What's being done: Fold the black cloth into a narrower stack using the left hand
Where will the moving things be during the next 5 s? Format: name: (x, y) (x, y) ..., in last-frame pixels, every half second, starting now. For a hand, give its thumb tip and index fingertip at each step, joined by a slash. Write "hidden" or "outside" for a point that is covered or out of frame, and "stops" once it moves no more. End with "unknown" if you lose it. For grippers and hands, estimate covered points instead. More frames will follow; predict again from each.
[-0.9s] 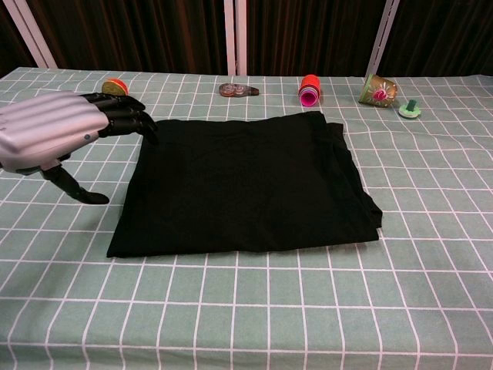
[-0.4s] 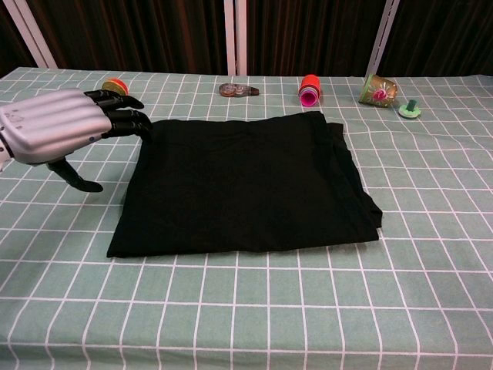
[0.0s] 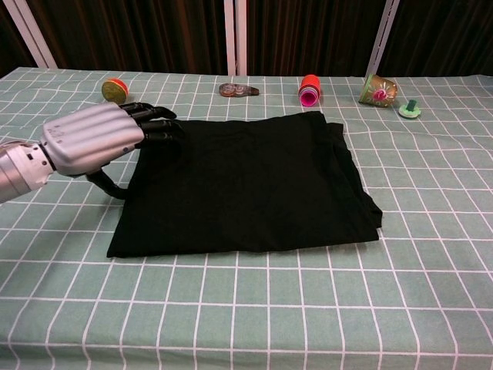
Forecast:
black cloth: (243, 187) (248, 187) (137, 185) (68, 185) (110, 179) (142, 183) (148, 183) (153, 186) (154, 191) (157, 191) (160, 197)
left robot hand: (132, 195)/(180, 150) (151, 190)/(183, 153) outside outside (108, 112)/(126, 106) (171, 139)/(187, 136) (155, 147)/(177, 115) (155, 156)/(176, 117) (175, 171)/(191, 151) (174, 223)/(201, 193) (146, 188)/(176, 159)

